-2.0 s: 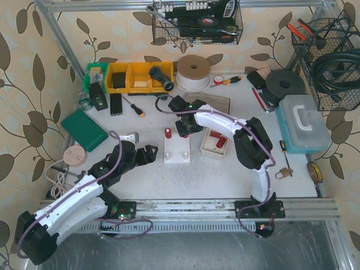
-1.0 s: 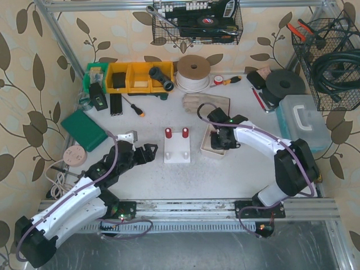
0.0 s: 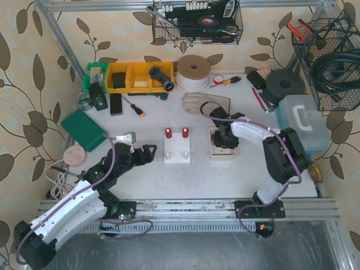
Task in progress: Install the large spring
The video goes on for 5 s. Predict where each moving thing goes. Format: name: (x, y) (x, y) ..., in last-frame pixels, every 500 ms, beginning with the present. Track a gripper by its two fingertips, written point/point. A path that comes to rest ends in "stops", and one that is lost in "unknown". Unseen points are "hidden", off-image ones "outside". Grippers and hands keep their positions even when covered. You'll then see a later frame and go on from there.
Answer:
red coil spring: (224, 145) (223, 143) (223, 143) (218, 138) (205, 140) (196, 142) (193, 143) (189, 145) (188, 145) (188, 144) (184, 143)
robot's left gripper: (141, 150)/(155, 147) (140, 151)/(155, 147) (141, 151)/(156, 148) (148, 149)/(163, 145) (179, 137)/(186, 131) (185, 146)/(191, 138) (183, 150)/(191, 144) (186, 149)/(192, 144) (186, 148)/(193, 143) (188, 146)/(191, 144) (185, 144)/(189, 142)
robot's right gripper: (220, 145)/(229, 146) (220, 142)/(227, 144) (221, 142)/(226, 143) (212, 137)/(218, 137) (201, 141)/(205, 138) (193, 149)/(196, 145) (192, 150)/(195, 145) (190, 152)/(192, 147) (189, 152)/(192, 146) (189, 151)/(192, 146) (187, 151)/(195, 138)

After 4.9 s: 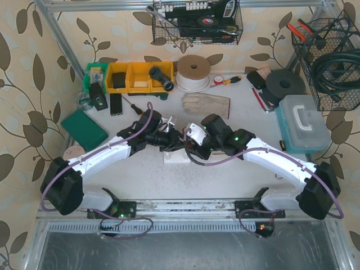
red coil spring: (187, 144) (172, 138) hidden hidden (168, 149) (167, 152) (168, 152) (168, 154) (169, 155) hidden (169, 157)
robot's left gripper: (186, 145)/(190, 143) (167, 136)/(173, 135) (152, 144)/(159, 145) (164, 143)/(170, 144) (165, 145)/(171, 146) (163, 148)/(169, 149) (164, 148)/(170, 149) (164, 150)/(171, 151) (165, 153)/(171, 153) (166, 155)/(172, 155) (161, 155)/(177, 156)
robot's right gripper: (188, 151)/(193, 142) (191, 142)/(208, 129) (192, 135)/(210, 134) (202, 131)/(222, 133) stops

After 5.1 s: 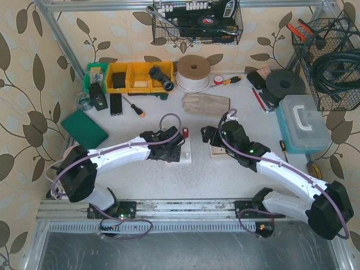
robot's left gripper: (162, 154)/(178, 155) (155, 152)/(171, 152) stops
robot's right gripper: (202, 129)/(221, 134) (210, 129)/(229, 136) (219, 139)/(226, 142) (218, 135)/(225, 137) (216, 132)/(224, 135) (215, 134)/(223, 136) (212, 135)/(226, 139) (211, 139)/(225, 143) (215, 141)/(229, 144) (215, 140)/(227, 142) (215, 142)/(223, 143)

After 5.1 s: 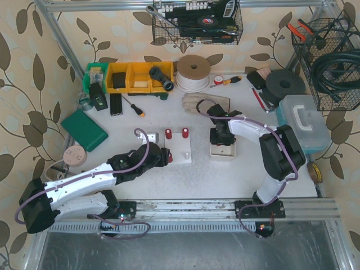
red coil spring: (220, 142) hidden hidden (210, 129) (202, 131) (198, 135) (197, 137) (196, 138) stops
robot's left gripper: (155, 151)/(169, 151) (155, 151)/(169, 151) (155, 150)/(170, 150) (160, 148)/(175, 149) (185, 144)/(196, 145) (188, 139)/(195, 136) (184, 139)/(192, 136) (186, 140)/(194, 136) (187, 140)/(195, 136) stops
robot's right gripper: (214, 142)/(223, 143) (215, 143)/(222, 144) (216, 138)/(223, 139) (209, 134)/(215, 133) (201, 137)/(205, 132) (198, 141)/(201, 136) (197, 142)/(201, 136) (196, 144)/(199, 138) (195, 145)/(198, 139) stops

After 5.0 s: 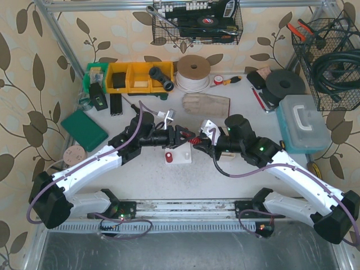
red coil spring: (195, 141) (195, 141) (194, 140) (189, 140) (178, 137) (170, 137) (181, 142) (187, 146) hidden hidden hidden
robot's left gripper: (189, 139)/(195, 135) (190, 139)/(194, 136) (190, 139)/(193, 137) (187, 139)/(190, 137) (176, 133)/(181, 131) (166, 135)/(171, 134) (176, 139)/(183, 140) (182, 142)/(189, 143) (185, 146)/(191, 148) stops
robot's right gripper: (194, 146)/(197, 140) (194, 146)/(197, 140) (194, 145)/(197, 139) (194, 143)/(200, 133) (195, 144)/(207, 131) (202, 129)/(219, 128) (209, 132)/(226, 136) (212, 130)/(230, 137) stops

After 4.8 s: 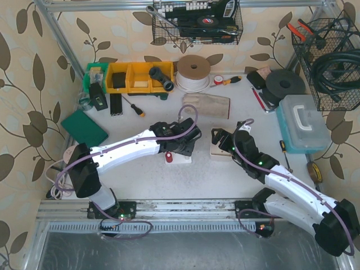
robot's left gripper: (182, 146)/(189, 148) (182, 149)/(189, 151) (183, 149)/(190, 151) (184, 149)/(190, 151) (184, 151)/(190, 153) (184, 152)/(190, 153) (183, 154)/(190, 156) (183, 155)/(190, 157) (182, 155)/(191, 157) (181, 150)/(195, 153) (153, 128)/(172, 131)
robot's right gripper: (213, 130)/(230, 138) (213, 130)/(230, 138) (213, 130)/(230, 138) (213, 130)/(230, 138) (213, 130)/(230, 138) (213, 130)/(230, 138) (213, 130)/(230, 138) (213, 130)/(229, 138) (213, 130)/(229, 138) (212, 131)/(229, 138) (230, 127)/(253, 132)

